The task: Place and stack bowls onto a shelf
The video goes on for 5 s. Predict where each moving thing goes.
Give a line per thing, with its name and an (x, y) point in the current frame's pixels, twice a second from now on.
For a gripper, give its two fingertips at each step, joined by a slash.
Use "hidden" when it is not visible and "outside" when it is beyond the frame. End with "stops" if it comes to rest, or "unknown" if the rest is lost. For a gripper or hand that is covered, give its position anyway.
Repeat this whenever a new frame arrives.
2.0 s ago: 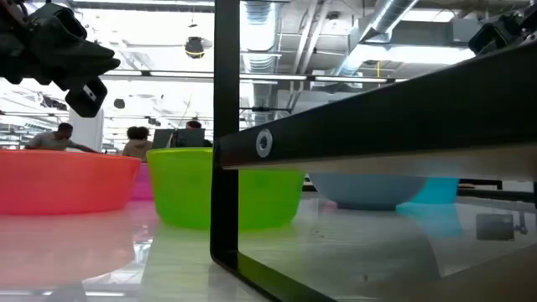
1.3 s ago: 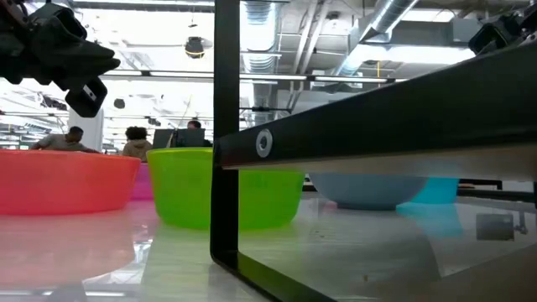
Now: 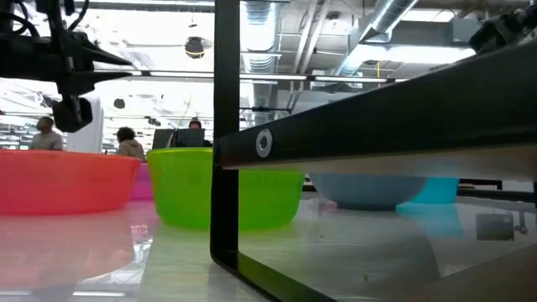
robot's left gripper: (132, 72)/(132, 66) (137, 81)/(137, 76) (135, 65)/(135, 60) (132, 42)/(132, 37) (133, 46)/(133, 35) (135, 51)/(134, 40) (135, 52)/(134, 41) (135, 56)/(135, 45) (135, 58)/(135, 47) (135, 67)/(136, 57) (136, 72)/(137, 62)
robot's right gripper: (428, 86)/(427, 88) (438, 12)/(436, 15) outside (352, 49)/(359, 53) (352, 133)/(354, 132) (355, 170)/(354, 168) (355, 172)/(355, 172) (360, 96)/(359, 96) outside outside outside

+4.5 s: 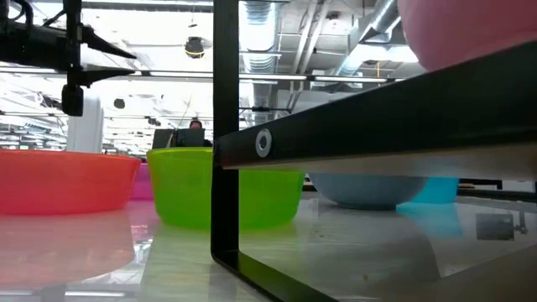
light pink bowl: (480, 17) (489, 14) (482, 15) (502, 13) (495, 22) (495, 24) stops
robot's left gripper: (135, 67)/(136, 57) (136, 72)/(137, 62) (136, 75)/(137, 64) (135, 82)/(136, 71) (135, 82)/(136, 71) (135, 84)/(136, 73) (135, 84)/(136, 73) (135, 85)/(136, 74) (135, 53)/(135, 41) (148, 15)/(150, 9) (169, 9)/(172, 4)
robot's right gripper: outside outside outside outside outside outside outside outside (356, 49)/(359, 52) (346, 71)/(351, 74) (410, 117)/(410, 122)

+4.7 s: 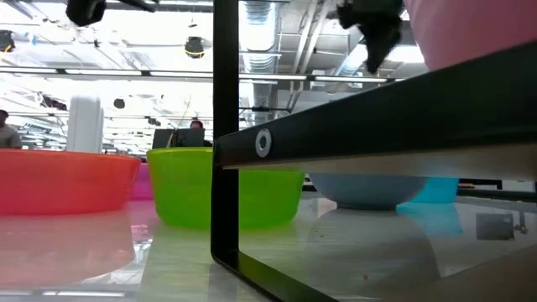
small magenta bowl: (148, 180) (148, 180) (148, 180) (148, 180) (159, 154) (177, 112) (196, 70) (217, 44) (234, 31) (221, 21) (216, 19)
robot's left gripper: (159, 8)/(162, 2) (168, 10)/(172, 1) (121, 69)/(131, 60) (107, 150)/(119, 146) (108, 174)/(113, 172) (136, 164)/(136, 164) (189, 89)/(189, 89) (204, 76)/(204, 76) (220, 65)/(220, 65) (215, 52)/(215, 52) (211, 52)/(211, 52)
robot's right gripper: (372, 82)/(375, 85) (431, 138)/(425, 142) (420, 157)/(412, 159) (421, 157)/(414, 159) (420, 157)/(414, 159) (407, 131)/(400, 135) outside outside (286, 14)/(261, 15) (291, 26)/(262, 22) (287, 27)/(256, 20)

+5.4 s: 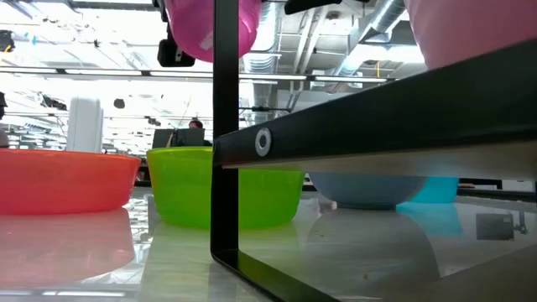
small magenta bowl: (213, 18) (225, 12) (232, 12) (237, 14) (249, 23) (307, 44) (394, 27) hidden hidden hidden hidden
robot's left gripper: (210, 49)/(210, 49) (223, 47)/(223, 47) (232, 40)/(232, 40) (245, 43)/(245, 35) (251, 60)/(249, 35) (247, 41)/(247, 20) (248, 20)/(250, 2) (225, 40)/(228, 26) (224, 43)/(228, 31) (224, 44)/(228, 32) (238, 34)/(240, 20)
robot's right gripper: (284, 25)/(253, 14) (295, 30)/(273, 24) (288, 17)/(287, 17) (288, 17)/(288, 17) (293, 22)/(293, 22) (342, 44)/(342, 44) outside outside outside outside outside

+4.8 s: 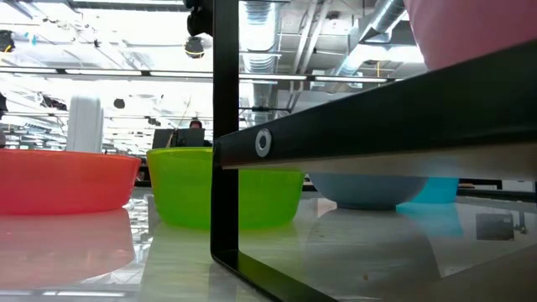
grey-blue bowl: (368, 174) (368, 174) (368, 174) (367, 174) (360, 173) (339, 170) hidden (352, 86) (358, 80) (362, 78) (359, 73)
robot's left gripper: (227, 42)/(229, 29) (265, 45)/(266, 30) (282, 83)/(259, 72) (320, 120)/(294, 116) (318, 167)/(304, 168) (306, 150)/(306, 150) (300, 121)/(300, 121) (306, 84)/(306, 84) (315, 78)/(315, 78) (317, 80)/(317, 80) (313, 77)/(294, 81)
robot's right gripper: outside outside outside outside outside outside (476, 6)/(445, 22) (423, 44)/(392, 47) (421, 73)/(398, 74) (413, 73)/(411, 74) (401, 70)/(400, 70)

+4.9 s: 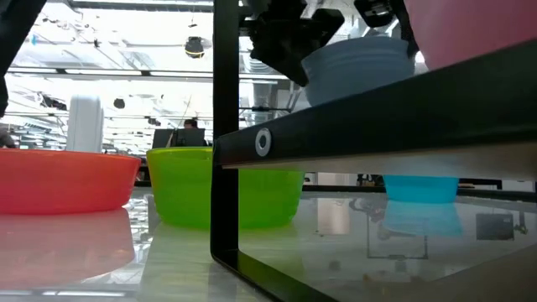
grey-blue bowl: (359, 79) (358, 52) hidden hidden hidden hidden hidden hidden hidden hidden hidden
robot's left gripper: (318, 83)/(304, 85) (285, 2)/(267, 4) outside (225, 0)/outside (221, 11)/(219, 6) stops
robot's right gripper: (404, 71)/(402, 71) (405, 39)/(403, 39) outside outside outside stops

